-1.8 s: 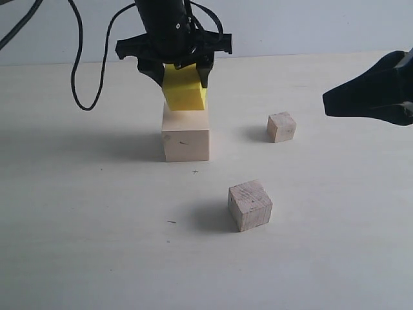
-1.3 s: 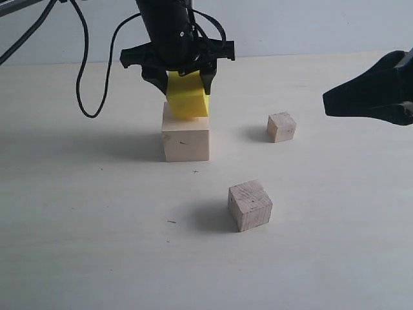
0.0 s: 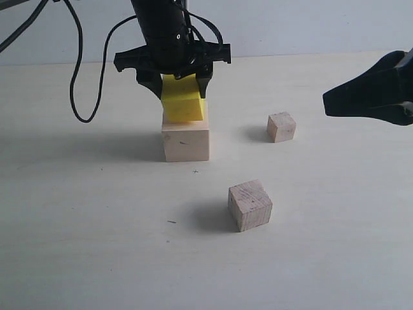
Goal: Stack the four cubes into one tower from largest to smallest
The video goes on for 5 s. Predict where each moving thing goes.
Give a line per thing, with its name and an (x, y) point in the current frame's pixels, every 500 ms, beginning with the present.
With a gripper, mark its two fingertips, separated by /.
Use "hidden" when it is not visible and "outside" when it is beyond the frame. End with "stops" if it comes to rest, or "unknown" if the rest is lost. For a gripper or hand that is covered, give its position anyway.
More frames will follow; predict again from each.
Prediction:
robot's left gripper: (165, 99)/(204, 95) (165, 99)/(204, 95) (166, 99)/(207, 96) (166, 100)/(207, 96) (163, 95)/(214, 91) (147, 34)/(205, 28) outside (8, 8)/(8, 8) outside outside outside
robot's right gripper: (322, 106)/(322, 106) (322, 106)/(322, 106) (322, 106)/(322, 106) (322, 106)/(322, 106) (322, 106)/(322, 106) (322, 107)/(322, 107) (329, 113)/(329, 113) (329, 112)/(329, 112) (338, 73)/(338, 73) (313, 117)/(313, 117) (280, 156)/(280, 156)

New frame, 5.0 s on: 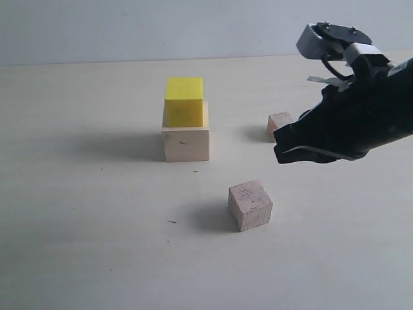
medium wooden cube: (250, 205) (250, 205) (250, 205) (250, 205) (250, 205) (250, 205) (250, 206) (249, 207) (284, 169) (268, 84) (195, 40)
robot's right gripper: (280, 156)/(280, 156) (267, 201)/(267, 201) (245, 177)/(280, 161) (218, 204)/(267, 185) (222, 207)/(270, 190) (222, 202)/(270, 185) (222, 209)/(269, 192) (231, 215)/(263, 203) (263, 178)/(295, 159) (248, 61)/(289, 57) (168, 43)/(210, 43)

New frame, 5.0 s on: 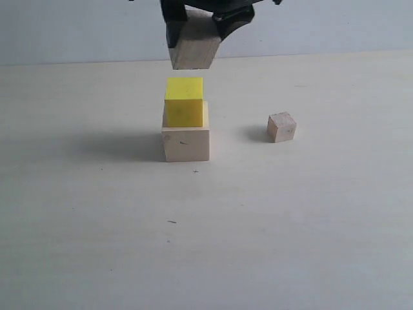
medium wooden cube: (195, 40) (184, 45) (172, 50) (178, 41) (183, 32) (188, 44) (188, 58) (188, 61) (187, 71) stops
robot's right gripper: (168, 43)/(210, 43) (155, 38)/(194, 39) (157, 59)/(185, 40) (181, 56)/(185, 25) (181, 44)/(189, 17) (183, 58)/(190, 32) (184, 73)/(190, 48) (184, 74)/(188, 48) (184, 85)/(187, 60) (185, 85)/(188, 60) (185, 88)/(187, 64)

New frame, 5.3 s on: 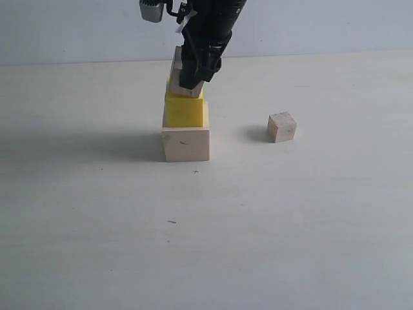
robot's right gripper: (184, 88)/(187, 63) (183, 88)/(186, 60) (178, 88)/(183, 57) (179, 85)/(183, 60) (178, 85)/(182, 60) (178, 85)/(182, 60) (179, 81)/(183, 55) (178, 79)/(178, 52) (177, 80)/(177, 52) (177, 85)/(177, 59) (177, 85)/(177, 59)

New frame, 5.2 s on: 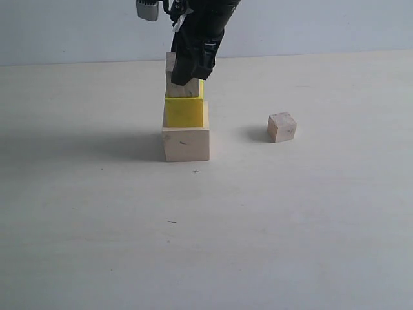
robot's right gripper: (176, 84)/(176, 57) (175, 83)/(177, 52) (175, 84)/(179, 54) (178, 84)/(184, 55) (178, 81)/(185, 54) (179, 82)/(188, 56) (179, 85)/(190, 53) (185, 32)/outside outside outside (333, 105)/(333, 105)

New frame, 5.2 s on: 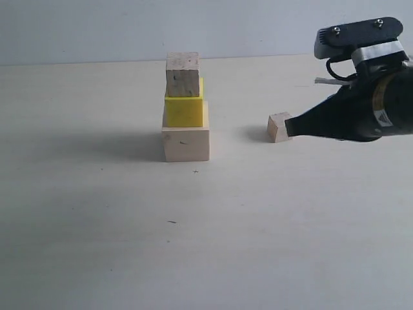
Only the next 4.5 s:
robot's right gripper: (322, 122)/(323, 122) (319, 56)/(319, 56) (296, 91)/(296, 91) (268, 79)/(292, 75) (264, 99)/(292, 94) (261, 113)/(287, 110) (266, 115)/(292, 112) (266, 108)/(296, 104) (264, 122)/(294, 118) (263, 129)/(292, 126)

